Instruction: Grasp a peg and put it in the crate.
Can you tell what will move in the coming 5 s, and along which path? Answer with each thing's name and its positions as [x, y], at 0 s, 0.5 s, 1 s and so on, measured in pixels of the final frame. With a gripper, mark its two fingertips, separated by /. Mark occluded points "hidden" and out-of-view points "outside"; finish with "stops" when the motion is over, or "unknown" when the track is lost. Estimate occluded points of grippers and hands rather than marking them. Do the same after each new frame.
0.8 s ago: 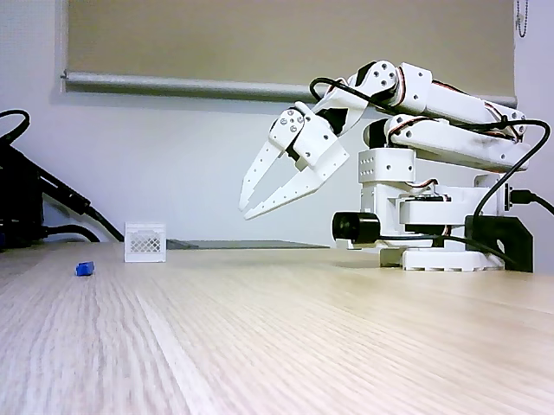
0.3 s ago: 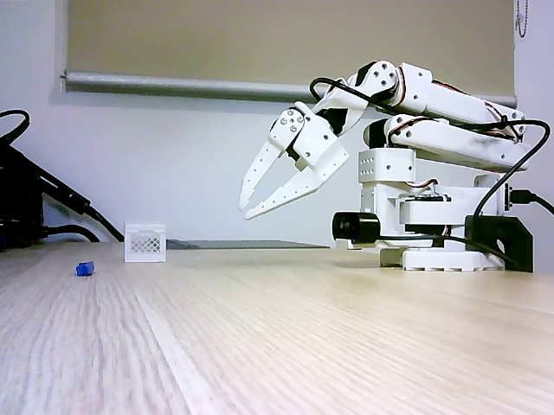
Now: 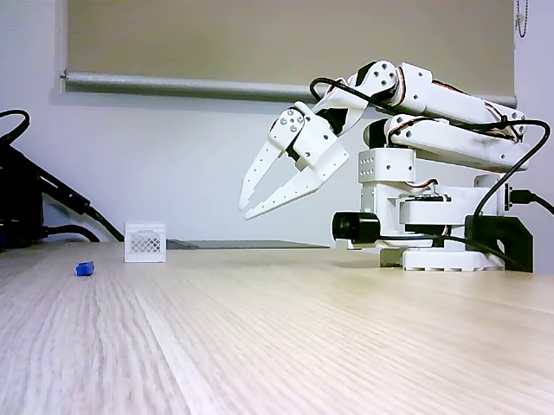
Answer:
blue peg: [85, 269] [85, 269] [85, 269] [85, 269] [85, 269] [88, 269] [93, 267] [111, 244] [143, 172] [141, 186] [142, 225]
gripper: [241, 214]/[241, 214] [253, 224]/[253, 224] [186, 209]/[186, 209] [97, 244]/[97, 244] [95, 252]/[88, 250] [100, 276]/[60, 270] [101, 273]/[94, 272] [94, 242]/[89, 239] [143, 174]/[140, 173] [145, 193]/[142, 193] [143, 206]/[140, 206]

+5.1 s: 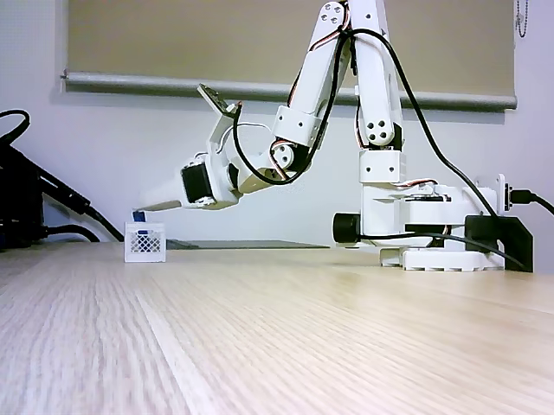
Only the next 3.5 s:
gripper: [142, 206]/[134, 206] [129, 176]/[127, 175] [177, 188]/[177, 188] [228, 194]/[228, 194] [236, 212]/[236, 211] [238, 213]/[238, 212] stops

